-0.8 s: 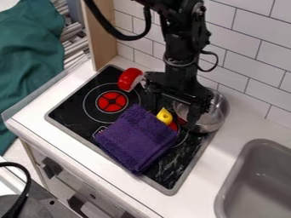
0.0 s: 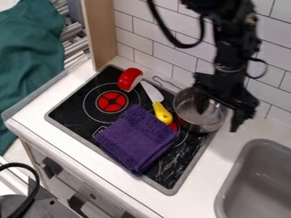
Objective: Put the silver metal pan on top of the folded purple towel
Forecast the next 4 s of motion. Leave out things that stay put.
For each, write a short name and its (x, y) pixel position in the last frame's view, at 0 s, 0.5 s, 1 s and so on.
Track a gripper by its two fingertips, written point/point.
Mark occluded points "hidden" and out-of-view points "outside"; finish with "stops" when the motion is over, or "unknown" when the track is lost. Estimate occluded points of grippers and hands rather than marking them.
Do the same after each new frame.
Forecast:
silver metal pan: (199, 109) (199, 109) (202, 110) (200, 106) (189, 96) (156, 120) (133, 137) (135, 135) (137, 133)
robot gripper: (201, 114)/(233, 132) (214, 122)/(243, 142) (217, 127)/(235, 140) (216, 123)/(226, 130) (210, 113)/(216, 117) (181, 135)/(188, 140) (158, 152)/(165, 158) (155, 141)/(175, 151) (152, 130)/(185, 145)

